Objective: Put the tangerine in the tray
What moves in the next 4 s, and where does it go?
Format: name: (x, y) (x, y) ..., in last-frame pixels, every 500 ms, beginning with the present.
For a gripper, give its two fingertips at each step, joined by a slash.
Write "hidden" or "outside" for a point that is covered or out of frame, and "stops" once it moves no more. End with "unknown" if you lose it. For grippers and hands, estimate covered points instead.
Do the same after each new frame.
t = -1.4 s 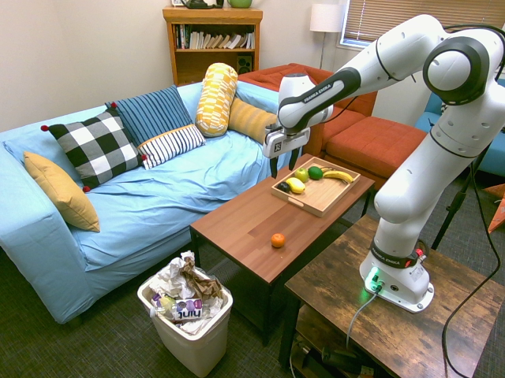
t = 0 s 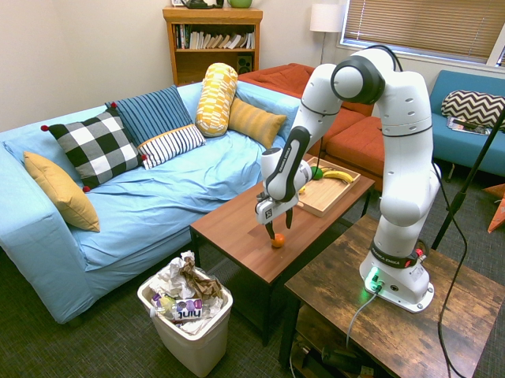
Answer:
orange tangerine: (278, 240) (278, 240) (278, 239) (282, 224) (295, 182) (315, 176) (323, 185) stops
robot gripper: (273, 239)/(289, 228) (272, 244)/(287, 234) (272, 246)/(285, 237) (278, 229)/(288, 222) (290, 186)/(301, 180) (310, 179)/(321, 175) (317, 188)/(328, 184) stops

